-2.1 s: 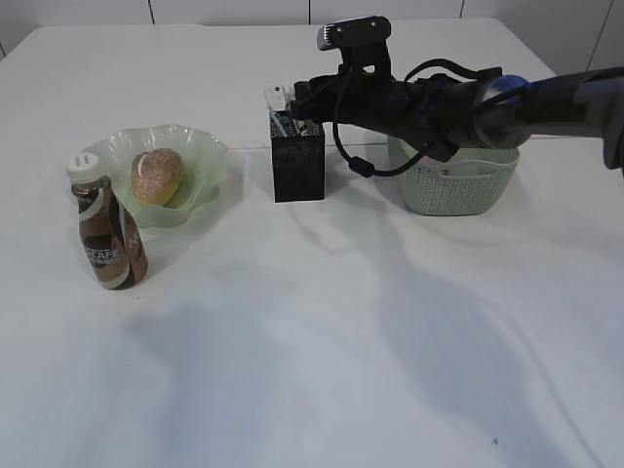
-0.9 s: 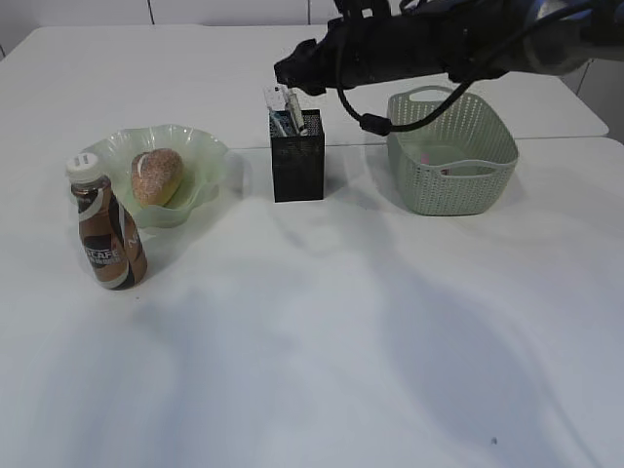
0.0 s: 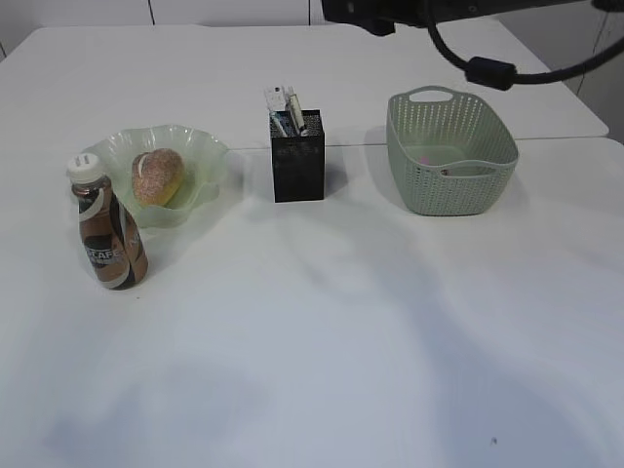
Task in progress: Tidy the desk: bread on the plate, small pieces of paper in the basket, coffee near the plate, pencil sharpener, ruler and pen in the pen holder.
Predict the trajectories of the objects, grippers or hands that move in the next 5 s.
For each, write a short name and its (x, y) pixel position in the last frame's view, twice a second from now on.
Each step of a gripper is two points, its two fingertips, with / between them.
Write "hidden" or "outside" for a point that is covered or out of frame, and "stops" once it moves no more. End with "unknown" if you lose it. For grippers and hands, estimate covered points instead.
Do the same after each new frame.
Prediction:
robot's right gripper: (328, 6)/outside outside outside outside outside outside outside (398, 82)/(424, 74) (425, 97)/(453, 88) (426, 104)/(454, 92) (488, 124)/(521, 114)

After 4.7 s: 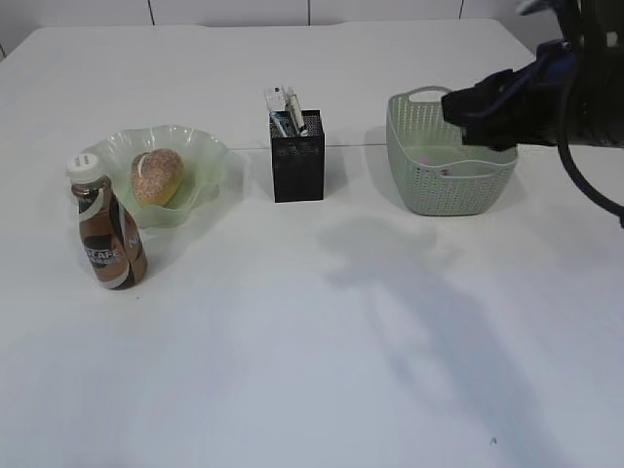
robot's right gripper: (442, 106)/(471, 95) (506, 132)/(539, 122) (567, 124)/(606, 118) outside outside outside stops

